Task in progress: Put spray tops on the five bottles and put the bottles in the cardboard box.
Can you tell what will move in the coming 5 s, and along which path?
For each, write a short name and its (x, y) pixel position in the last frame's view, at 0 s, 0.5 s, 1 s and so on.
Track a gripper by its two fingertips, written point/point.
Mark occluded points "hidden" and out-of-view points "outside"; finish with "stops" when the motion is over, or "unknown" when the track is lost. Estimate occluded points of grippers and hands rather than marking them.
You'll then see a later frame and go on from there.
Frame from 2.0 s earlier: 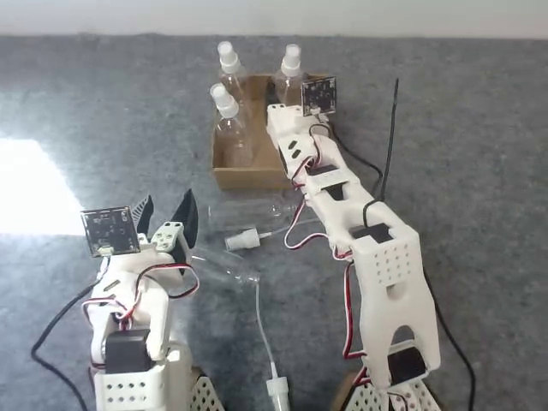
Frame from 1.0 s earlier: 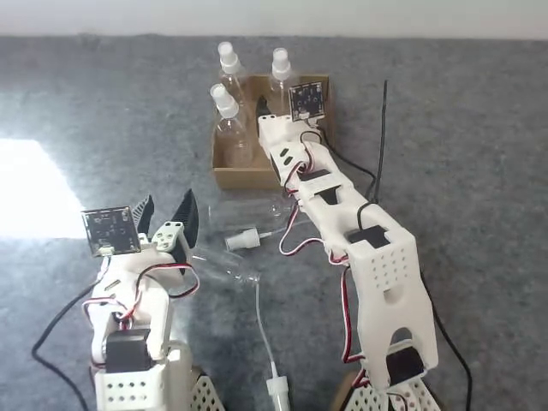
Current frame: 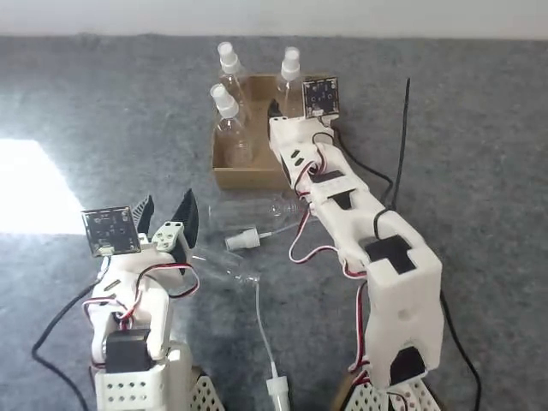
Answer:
left gripper: (150, 195)/(190, 188) (136, 197)/(175, 187) (116, 196)/(155, 183) (94, 198)/(132, 180) (88, 198)/(126, 179) (82, 199)/(120, 179) (77, 199)/(116, 178) stops
right gripper: (274, 98)/(312, 97) (280, 105)/(319, 105) (289, 125)/(327, 124) (273, 171)/(310, 163) (260, 187)/(296, 176) (247, 203)/(282, 189) (237, 216)/(271, 200) (240, 218)/(274, 202) (242, 220)/(276, 204) (245, 219)/(278, 204) (246, 214)/(281, 202)

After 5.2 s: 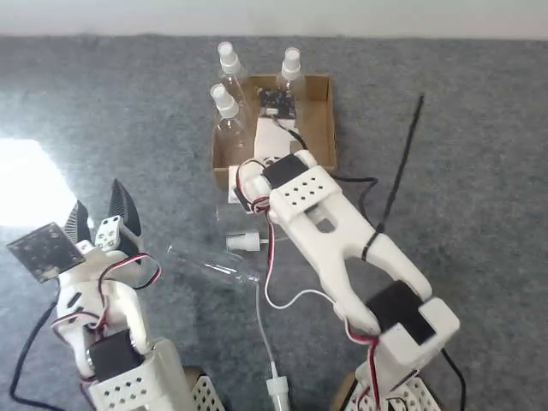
clear plastic bottle: (259, 216) (261, 237) (264, 264) (264, 264) hidden hidden hidden hidden (301, 278) (293, 277) (291, 276)
white spray top with tube: (256, 241) (254, 262) (251, 289) stops
clear plastic bottle: (211, 266) (207, 277) (201, 291) stops
right gripper: (247, 212)/(282, 201) (256, 227)/(287, 216) (269, 247)/(295, 233) (274, 235)/(303, 220) (264, 247)/(294, 228) (250, 265)/(281, 242) (243, 283)/(274, 256) (269, 288)/(296, 263) (287, 272)/(315, 249) (280, 262)/(311, 241) (270, 270)/(304, 249)

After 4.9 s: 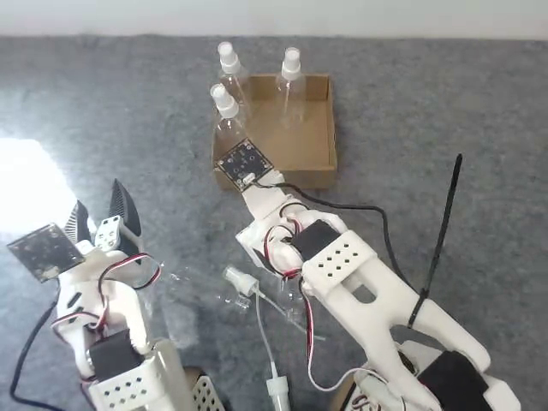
clear plastic bottle: (292, 277) (294, 269) (307, 266) (315, 274) (312, 278) hidden (301, 283) (309, 283) (320, 283) (324, 283) (318, 279)
right gripper: (270, 270)/(304, 248) (284, 261)/(317, 242) (317, 258)/(344, 240) (329, 282)/(351, 259) (313, 299)/(334, 272) (296, 309)/(314, 276) (294, 308)/(310, 272) (299, 300)/(316, 266) (300, 293)/(319, 261) (297, 297)/(314, 263) (294, 297)/(308, 260)

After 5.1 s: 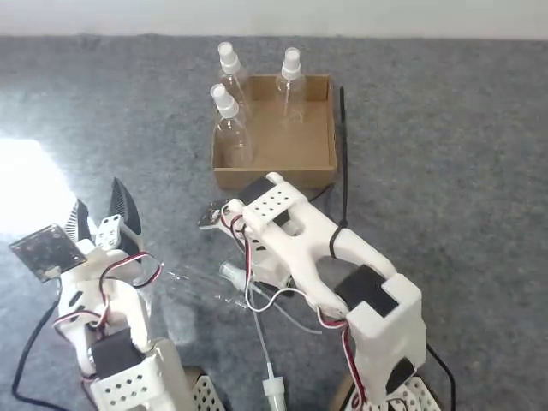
clear plastic bottle: (317, 277) (317, 273) (318, 270) (319, 267) hidden hidden (354, 221) (363, 218) (363, 218) (371, 216) (371, 216)
left gripper: (78, 199)/(116, 177) (78, 199)/(116, 177) (78, 199)/(116, 177) (78, 199)/(116, 177) (78, 199)/(116, 177) (97, 194)/(137, 178) (120, 188)/(163, 179) (176, 200)/(222, 206) (211, 212)/(254, 222) (230, 237)/(277, 242) (230, 253)/(277, 256)
right gripper: (293, 296)/(307, 259) (302, 298)/(312, 260) (302, 296)/(312, 260) (295, 287)/(311, 255) (287, 265)/(313, 244) (307, 246)/(339, 232) (335, 227)/(371, 220) (342, 218)/(379, 215) (342, 218)/(379, 215) (348, 213)/(387, 212) (348, 213)/(387, 212)

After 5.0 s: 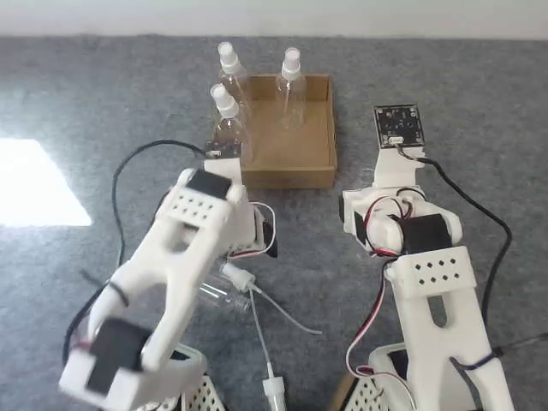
clear plastic bottle: (371, 216) (371, 216) (371, 216) (371, 216) (371, 216) (371, 216) (369, 215) (356, 220) (343, 225) (332, 231) (320, 237)
white spray top with tube: (249, 284) (249, 284) (250, 286) (252, 288) (252, 277) (253, 249) (232, 211) (214, 168) (207, 147) (207, 133) (225, 124)
left gripper: (230, 253)/(277, 256) (233, 266)/(280, 270) (237, 276)/(282, 283) (241, 279)/(273, 285) (244, 267)/(261, 270) (245, 236)/(262, 238) (219, 190)/(235, 184) (206, 153)/(225, 144) (198, 132)/(218, 122) (195, 117)/(215, 106) (212, 108)/(234, 99)
right gripper: (348, 213)/(387, 212) (348, 213)/(387, 212) (348, 213)/(387, 212) (348, 213)/(387, 212) (348, 213)/(387, 212) (348, 213)/(387, 212) (344, 205)/(385, 203) (329, 208)/(372, 201) (317, 214)/(359, 204) (305, 221)/(346, 208) (293, 229)/(333, 214)

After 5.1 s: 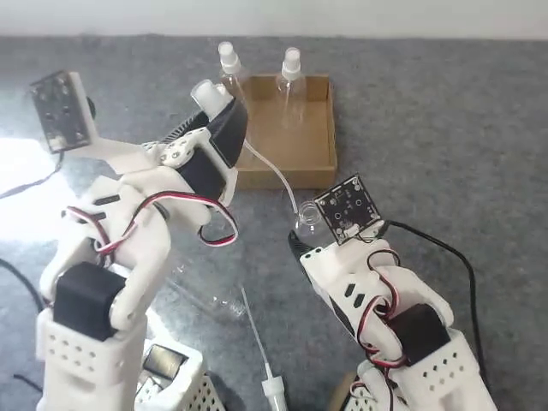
clear plastic bottle: (318, 238) (318, 238) (318, 238) (318, 238) (325, 242) (330, 244) (330, 243) (333, 236) (333, 234) (340, 228) (346, 224)
white spray top with tube: (229, 122) (247, 126) (262, 141) (283, 169) (307, 194) (315, 204) (318, 206) (323, 206) (325, 207) (334, 201) (341, 197)
left gripper: (216, 106)/(237, 98) (234, 110)/(256, 101) (249, 124)/(271, 116) (272, 154)/(295, 147) (298, 180)/(321, 177) (307, 190)/(331, 190) (310, 192)/(334, 195) (313, 202)/(344, 210) (314, 209)/(350, 225) (283, 202)/(332, 221) (259, 196)/(319, 217)
right gripper: (291, 231)/(330, 215) (292, 232)/(330, 215) (292, 232)/(330, 215) (292, 233)/(330, 215) (299, 236)/(335, 211) (303, 238)/(337, 208) (304, 237)/(338, 208) (309, 226)/(344, 203) (310, 222)/(346, 201) (314, 215)/(355, 195) (318, 210)/(361, 192)

